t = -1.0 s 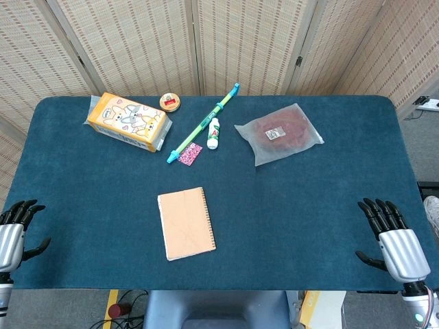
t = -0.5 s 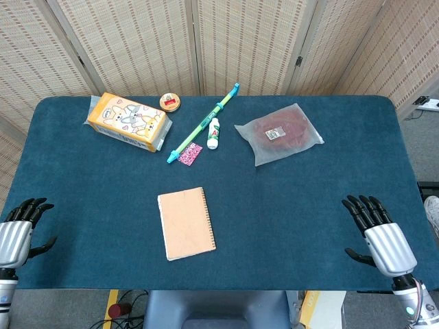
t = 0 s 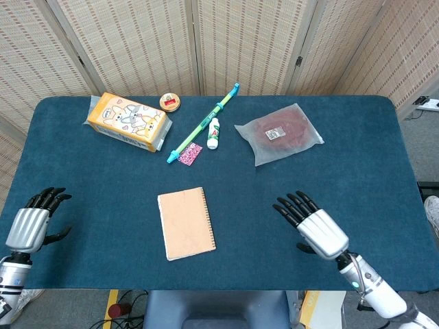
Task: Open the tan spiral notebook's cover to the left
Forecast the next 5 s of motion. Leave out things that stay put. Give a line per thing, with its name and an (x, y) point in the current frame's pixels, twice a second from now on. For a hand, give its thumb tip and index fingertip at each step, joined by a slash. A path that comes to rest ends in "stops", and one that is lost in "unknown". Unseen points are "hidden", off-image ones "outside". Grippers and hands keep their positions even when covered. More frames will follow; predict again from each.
left robot hand: (71, 227)/(71, 196) (114, 232)/(124, 195) (141, 234)/(154, 199) (154, 232)/(169, 199) (163, 229)/(176, 199) (166, 229)/(178, 198) (165, 229)/(178, 198) (165, 230)/(180, 202) (165, 228)/(179, 204) (163, 225)/(176, 209) (163, 219)/(173, 213)
right robot hand: (297, 245)/(273, 205) (247, 243)/(220, 221) (233, 244)/(206, 224) (230, 241)/(204, 222) (222, 240)/(195, 221) (213, 242)/(186, 225) (206, 243)/(178, 225) (204, 243)/(176, 225) (202, 244)/(174, 227) (202, 244)/(174, 227) (221, 240)/(192, 220)

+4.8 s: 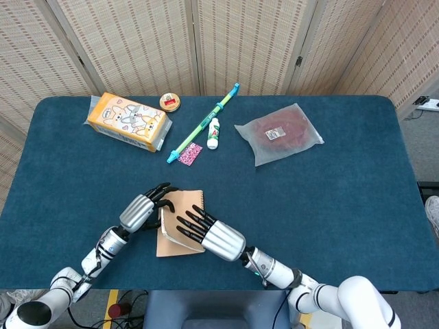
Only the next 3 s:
tan spiral notebook: (181, 223) (176, 227) (177, 230) (186, 231) (201, 228) stops
left robot hand: (162, 220)/(174, 212) (164, 219)/(173, 216) (180, 225)/(187, 224) (209, 234)/(223, 226) (217, 223)/(235, 193) (145, 197)/(152, 163) (73, 212)/(71, 180)
right robot hand: (205, 245)/(176, 227) (244, 232)/(216, 208) (281, 219)/(258, 189) (306, 208)/(294, 175) (318, 204)/(311, 170) (322, 208)/(315, 167) (343, 230)/(340, 182)

